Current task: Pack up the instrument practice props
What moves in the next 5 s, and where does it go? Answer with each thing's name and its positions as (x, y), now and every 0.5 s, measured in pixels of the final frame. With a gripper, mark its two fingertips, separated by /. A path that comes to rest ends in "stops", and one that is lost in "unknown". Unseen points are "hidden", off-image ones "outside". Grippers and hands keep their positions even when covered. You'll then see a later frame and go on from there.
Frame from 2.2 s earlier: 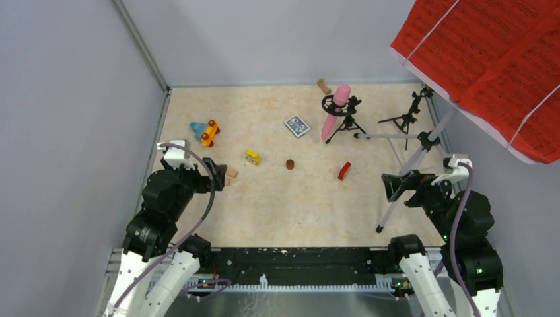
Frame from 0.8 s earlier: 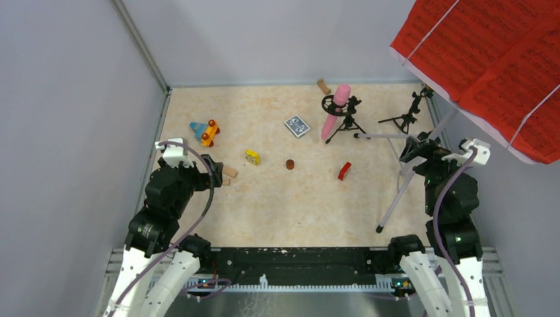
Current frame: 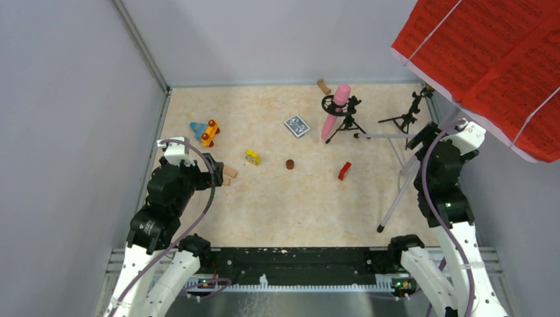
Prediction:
white perforated music stand: (470, 88) (472, 88) (472, 88) (472, 88) (472, 88) (468, 85) (464, 84) (461, 90) (440, 93) (413, 95) (391, 101)
red sheet of music: (530, 90) (532, 92) (532, 92) (532, 92) (532, 92) (527, 88) (523, 82) (522, 78) (504, 65) (483, 61) (467, 65)
red sheet of music: (466, 33) (468, 33) (468, 33) (468, 33) (468, 33) (462, 31) (452, 30) (439, 35) (402, 40) (373, 43) (348, 48)
robot's right gripper: (423, 132)/(448, 147) (403, 151)/(425, 166) (402, 155)/(423, 170) (403, 152)/(421, 163) (414, 145)/(429, 153) (422, 147)/(430, 151) (419, 147)/(423, 149) (412, 157)/(416, 158) (393, 159)/(398, 160) (357, 158)/(361, 157) (354, 163)/(358, 163)

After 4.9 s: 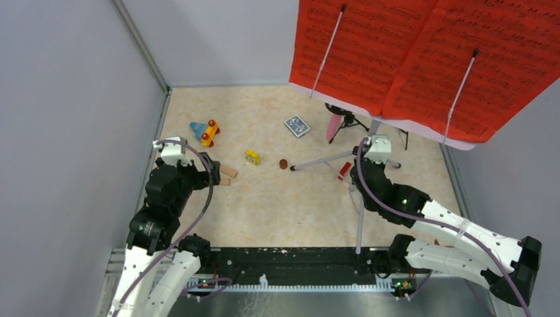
white perforated music stand: (397, 100) (365, 106) (334, 110) (316, 96) (315, 83) (314, 77) stops
red sheet of music: (473, 65) (443, 68) (409, 68) (383, 59) (377, 49) (371, 45) stops
red sheet of music: (355, 47) (318, 51) (275, 55) (259, 46) (261, 37) stops
small yellow toy block: (252, 158) (252, 158) (252, 157) (252, 147) (254, 138) stops
robot's left gripper: (191, 165)/(218, 162) (191, 165)/(218, 162) (191, 165)/(218, 162) (191, 165)/(218, 162) (191, 165)/(218, 162) (191, 165)/(217, 162) (191, 165)/(218, 162) (197, 164)/(224, 163) (199, 161)/(225, 160) (200, 156)/(226, 154) (203, 157)/(228, 155)
robot's right gripper: (358, 162)/(362, 162) (336, 165)/(340, 165) (316, 156)/(320, 156) (304, 147)/(308, 147) (303, 139)/(308, 139) (301, 134)/(305, 134) (297, 135)/(317, 135) (314, 161)/(334, 156) (327, 178)/(346, 171) stops

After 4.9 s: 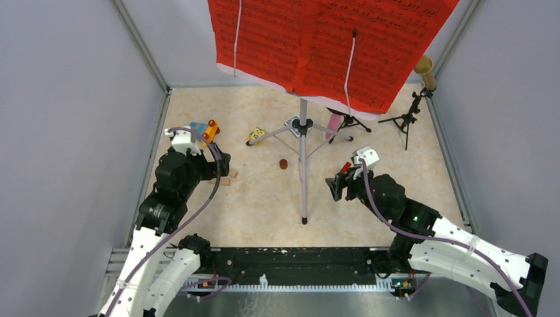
robot's left gripper: (203, 157)/(228, 155) (202, 159)/(228, 156) (193, 160)/(220, 156) (195, 150)/(222, 149) (200, 124)/(226, 135) (258, 87)/(278, 106) (307, 79)/(325, 101) (330, 75)/(354, 96) (340, 73)/(366, 89) (347, 78)/(368, 90) (347, 75)/(368, 87)
robot's right gripper: (327, 178)/(346, 168) (326, 182)/(345, 175) (335, 188)/(359, 185) (353, 194)/(379, 197) (376, 184)/(397, 179) (381, 141)/(406, 123) (398, 91)/(424, 81) (382, 75)/(413, 63) (396, 80)/(424, 73) (399, 74)/(423, 69) (379, 69)/(403, 63)

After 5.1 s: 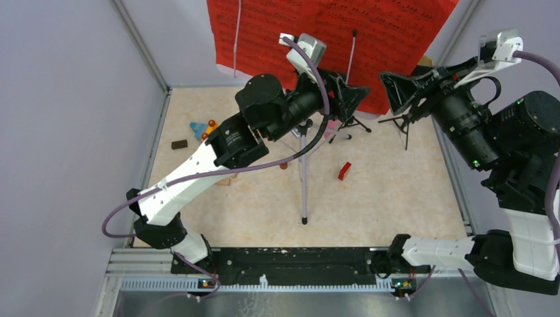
red sheet of music: (369, 44) (368, 45) (366, 46) (365, 47) (378, 49) (413, 60) (458, 76) (428, 123) (392, 165) (382, 174) (381, 178)
robot's left gripper: (347, 76)/(368, 87) (346, 78)/(367, 90) (341, 73)/(362, 83) (340, 63)/(356, 69) (350, 67)/(353, 68) (352, 70)/(353, 70) (348, 71)/(350, 72) (329, 69)/(347, 80) (279, 91)/(302, 105) (240, 121)/(262, 130) (238, 127)/(264, 134)
robot's right gripper: (380, 71)/(403, 64) (378, 75)/(400, 65) (358, 72)/(369, 66) (373, 64)/(374, 63) (377, 66)/(378, 66) (430, 72)/(431, 72) (470, 103)/(470, 103) (437, 139)/(438, 139) (396, 174)/(397, 174) (381, 183)/(381, 184) (390, 172)/(403, 181)

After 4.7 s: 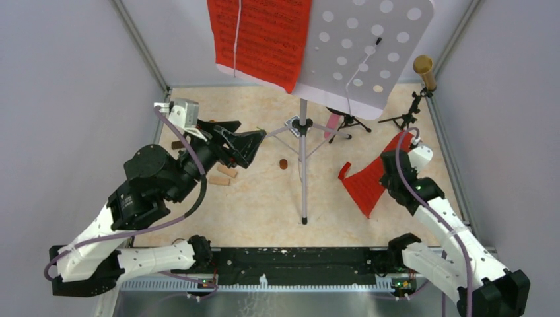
robot's left gripper: (241, 122)/(265, 131) (227, 129)/(254, 135) (206, 110)/(239, 117) (204, 64)/(244, 74) (208, 48)/(252, 57) (201, 29)/(243, 34) (209, 31)/(248, 39) (214, 31)/(250, 41) (219, 32)/(253, 42) (224, 34)/(253, 44) (234, 35)/(242, 38)
robot's right gripper: (391, 177)/(391, 177) (398, 165)/(415, 177) (397, 149)/(417, 152) (371, 122)/(380, 102) (309, 97)/(315, 78) (310, 61)/(324, 50) (294, 61)/(314, 52) (290, 57)/(310, 51) (281, 55)/(300, 49) (275, 44)/(284, 40) (281, 38)/(281, 38)

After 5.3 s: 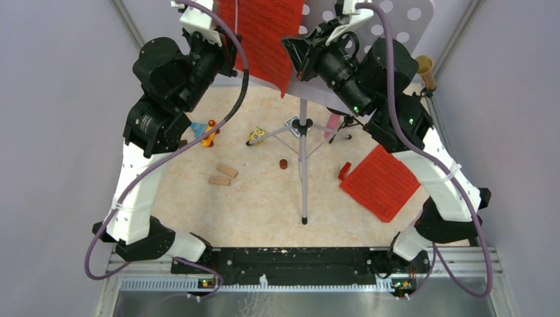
red sheet of music: (258, 33) (277, 34) (333, 49) (389, 103) (382, 147) (383, 156) (382, 154) (387, 172) (387, 177) (389, 181) (389, 181)
robot's left gripper: (238, 35)/(238, 35) (236, 38)/(236, 38) (235, 40)/(235, 40) (221, 38)/(243, 46) (200, 54)/(236, 66) (191, 92)/(224, 102) (195, 103)/(227, 113) (203, 112)/(234, 121) (209, 130)/(237, 138) (236, 151)/(260, 157) (258, 135)/(279, 148)
robot's right gripper: (281, 38)/(282, 38) (306, 40)/(307, 40) (359, 52)/(360, 51) (422, 116)/(423, 116) (404, 157)/(405, 157) (395, 162)/(396, 162) (394, 161)/(394, 161) (397, 173)/(399, 175) (404, 166)/(417, 181) (410, 151)/(425, 164) (350, 157)/(361, 159)

